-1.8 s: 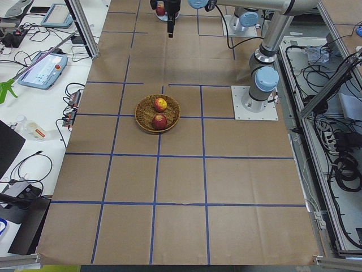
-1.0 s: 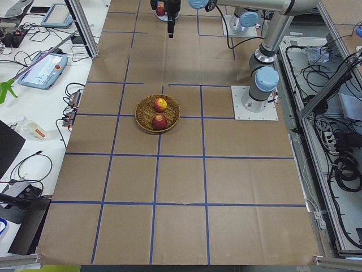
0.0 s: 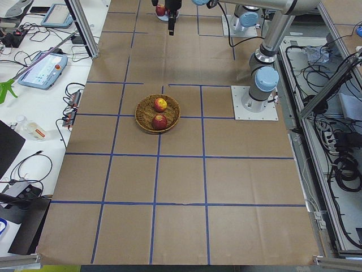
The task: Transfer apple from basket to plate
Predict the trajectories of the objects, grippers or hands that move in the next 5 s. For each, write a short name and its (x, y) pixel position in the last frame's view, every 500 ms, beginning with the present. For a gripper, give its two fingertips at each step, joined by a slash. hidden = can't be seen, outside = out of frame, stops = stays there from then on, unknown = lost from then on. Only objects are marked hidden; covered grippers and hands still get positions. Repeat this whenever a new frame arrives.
robot's left gripper: (172, 36)/(173, 25) (172, 32)/(174, 21) (170, 36)/(172, 26) (168, 41)/(170, 31) (165, 60)/(170, 50) (164, 85)/(170, 75) (159, 100)/(166, 90) (155, 105)/(162, 94) (156, 108)/(164, 98) (157, 112)/(165, 101) (157, 110)/(162, 104)

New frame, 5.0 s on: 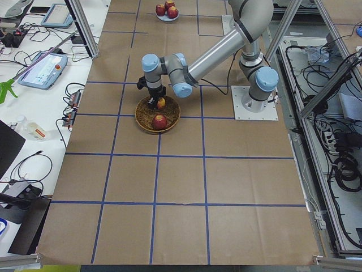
red-yellow apple: (159, 103) (154, 76) (156, 62) (159, 51) (160, 51) (161, 53) stops
robot's left gripper: (157, 109)/(162, 103) (151, 83)/(155, 78) (155, 61)/(158, 55) (158, 56)/(160, 51) (160, 56)/(162, 51) (161, 58)/(163, 54) (162, 59)/(164, 55) (162, 60)/(164, 55) (161, 58)/(165, 50) (155, 44)/(159, 35) (161, 33)/(165, 23)

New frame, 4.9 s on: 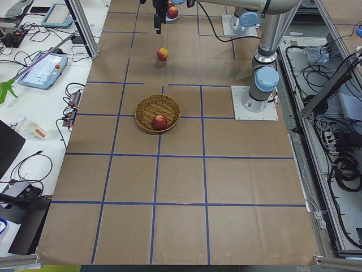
red-yellow apple: (162, 54) (162, 54) (162, 54) (162, 54) (162, 54) (162, 54) (162, 54) (161, 54) (159, 48) (157, 42) hidden
robot's left gripper: (159, 34)/(163, 25) (168, 38)/(171, 26) (173, 37)/(176, 25) (177, 39)/(181, 28) (177, 39)/(181, 28) (178, 39)/(182, 28) (178, 39)/(182, 28) (180, 40)/(184, 29) stops
robot's right gripper: outside outside (168, 2)/outside (160, 23)/(161, 15) (158, 41)/(160, 32) (160, 51)/(160, 43) (163, 58)/(162, 50) (161, 59)/(161, 51) (158, 55)/(158, 50) (156, 38)/(156, 32) (157, 6)/(158, 1)

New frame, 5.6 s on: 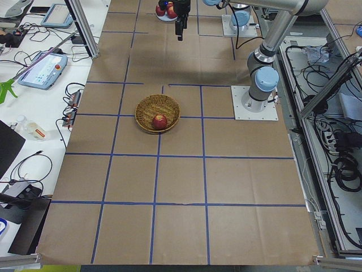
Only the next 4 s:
robot's right gripper: outside outside (166, 2)/outside (167, 4)/outside (167, 2)/outside outside outside outside outside

